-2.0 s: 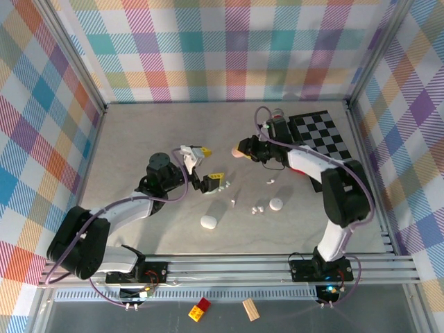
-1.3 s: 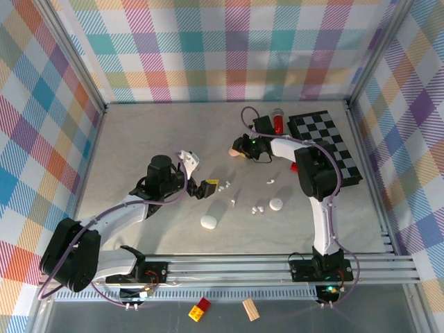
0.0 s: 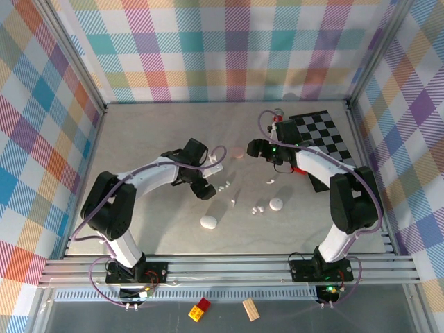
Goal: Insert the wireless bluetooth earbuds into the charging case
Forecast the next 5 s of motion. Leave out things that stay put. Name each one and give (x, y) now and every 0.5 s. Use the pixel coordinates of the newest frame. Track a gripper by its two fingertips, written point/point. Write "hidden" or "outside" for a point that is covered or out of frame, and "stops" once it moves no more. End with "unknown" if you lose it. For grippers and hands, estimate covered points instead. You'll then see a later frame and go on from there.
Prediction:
mint green charging case: hidden hidden hidden hidden hidden (226, 161) (235, 159) (246, 156) (250, 152) (244, 150) (238, 148)
robot's left gripper: (202, 176)/(211, 193) (207, 181)/(213, 193) (209, 186)/(212, 193) (216, 177)/(219, 184) (227, 164)/(230, 172) (228, 164)/(231, 172) (228, 164)/(231, 173) (225, 154)/(234, 173) (232, 145)/(242, 162) (238, 145)/(244, 161) (239, 147)/(243, 160)
robot's right gripper: (249, 151)/(264, 156) (249, 151)/(264, 155) (251, 152)/(266, 157) (252, 157)/(265, 163) (242, 165)/(250, 173) (230, 163)/(234, 168) (230, 163)/(233, 165) (248, 154)/(249, 156) (255, 151)/(255, 153) (248, 148)/(248, 151) (244, 147)/(243, 150)

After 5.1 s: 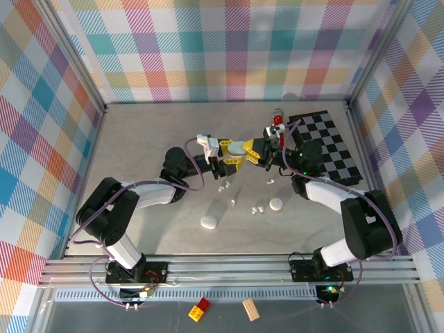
mint green charging case: (237, 148) (237, 147) (237, 147) (236, 147) (236, 148) (236, 150) (236, 152) (235, 153) (234, 153) (230, 150) (222, 147)
robot's left gripper: (240, 147)/(243, 160) (240, 149)/(242, 157) (240, 147)/(243, 159) (239, 146)/(243, 157) (240, 148)/(242, 155) (240, 151)/(242, 159) (239, 154)/(241, 162) (238, 155)/(240, 163) (239, 158)/(239, 166) (237, 157)/(238, 165) (216, 150)/(219, 157)
robot's right gripper: (243, 146)/(242, 149) (243, 145)/(242, 148) (243, 145)/(242, 148) (242, 145)/(241, 149) (242, 146)/(241, 149) (243, 143)/(247, 148) (236, 163)/(248, 149) (236, 157)/(249, 142) (238, 148)/(253, 133) (237, 156)/(250, 138) (257, 150)/(271, 146)

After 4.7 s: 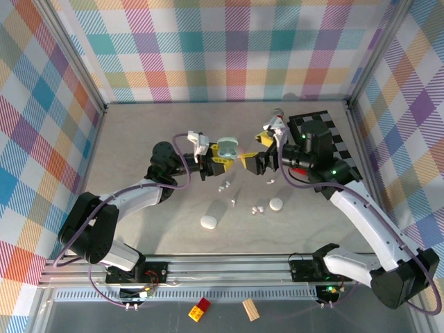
mint green charging case: (228, 148) (218, 147) (209, 145) stops
pale mint earbud: (228, 184) (228, 184) (228, 184) (228, 184) (228, 184) (227, 185) (226, 185) (226, 185) (231, 184) (239, 182) hidden
robot's left gripper: (231, 152)/(232, 160) (212, 148)/(215, 154) (210, 148)/(212, 155) (209, 149)/(212, 155) (209, 149)/(212, 156) (209, 149)/(212, 156) (209, 149)/(212, 156) (209, 149)/(212, 156) (209, 149)/(212, 156) (208, 147)/(211, 154) (208, 146)/(212, 153)
robot's right gripper: (242, 155)/(256, 139) (251, 158)/(264, 159) (230, 177)/(239, 181) (226, 179)/(235, 183) (223, 176)/(231, 179) (220, 180)/(229, 182) (221, 181)/(228, 183) (223, 183)/(227, 184) (227, 181)/(229, 182) (247, 176)/(251, 176) (255, 174)/(258, 175)

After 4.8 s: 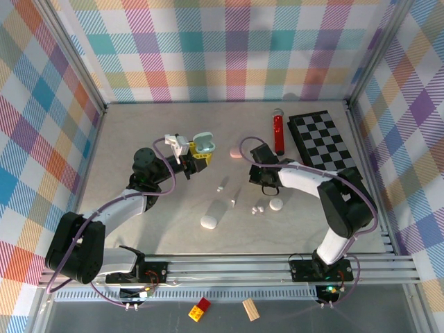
mint green charging case: (204, 143) (209, 145) (214, 147) (216, 148) (217, 149) (218, 148) (214, 146) (204, 143) (194, 139) stops
pale mint earbud: hidden hidden hidden hidden hidden hidden (218, 148) (208, 146) (198, 144) stops
robot's left gripper: (207, 147)/(211, 153) (212, 148)/(216, 154) (217, 150)/(222, 157) (220, 153)/(224, 159) (220, 152)/(224, 159) (219, 152)/(224, 158) (216, 149)/(220, 155) (199, 143)/(204, 149) (194, 141)/(199, 147) stops
robot's right gripper: (255, 177)/(258, 178) (249, 163)/(253, 163) (228, 145)/(231, 145) (217, 148)/(220, 147) (214, 149)/(217, 148) (212, 151)/(218, 149) (229, 154)/(239, 151) (238, 168)/(248, 171) (215, 192)/(225, 195) (210, 186)/(220, 190) (213, 181)/(223, 184)

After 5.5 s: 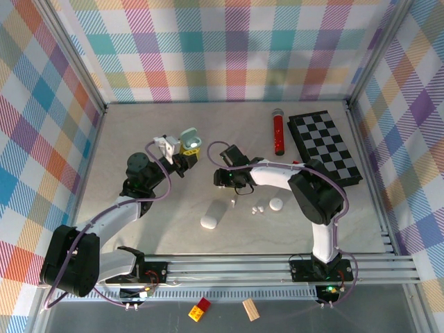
mint green charging case: (191, 139) (183, 135) stops
pale mint earbud: (194, 145) (187, 140) stops
robot's left gripper: (192, 142)/(198, 147) (184, 139)/(190, 143) stops
robot's right gripper: (218, 181)/(229, 181) (213, 177)/(223, 176) (214, 182)/(223, 180) (215, 187)/(224, 185) (217, 189)/(225, 188) (214, 182)/(222, 182) (215, 185)/(222, 186) (216, 186)/(221, 187) (217, 189)/(222, 189) stops

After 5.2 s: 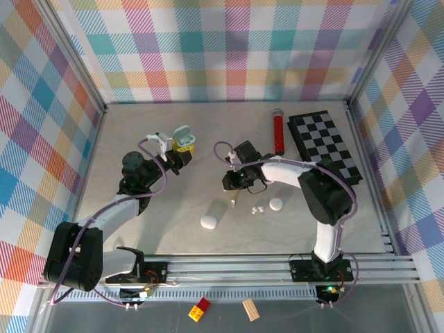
mint green charging case: (185, 136) (198, 146) (214, 155) (216, 158) (216, 158) (216, 158) (216, 159) (216, 159) (216, 159) (215, 154) (214, 149)
pale mint earbud: (189, 141) (201, 152) (214, 162) (216, 164) (215, 164) (215, 164) hidden hidden hidden hidden hidden
pale mint earbud: (225, 189) hidden (222, 157) (221, 158) hidden hidden hidden hidden hidden hidden hidden
robot's left gripper: (187, 140)/(192, 145) (201, 151)/(205, 157) (216, 159)/(219, 166) (218, 162)/(221, 170) (218, 163)/(221, 170) (218, 162)/(220, 170) (217, 162)/(220, 169) (217, 162)/(220, 169) (217, 159)/(220, 166) (217, 150)/(221, 157) (217, 148)/(221, 156)
robot's right gripper: (225, 187)/(228, 186) (234, 162)/(238, 161) (224, 155)/(227, 151) (221, 159)/(224, 156) (221, 161)/(224, 158) (220, 165)/(224, 160) (223, 152)/(233, 143) (219, 145)/(231, 141) (226, 150)/(238, 147) (219, 149)/(226, 155) (214, 149)/(217, 154)

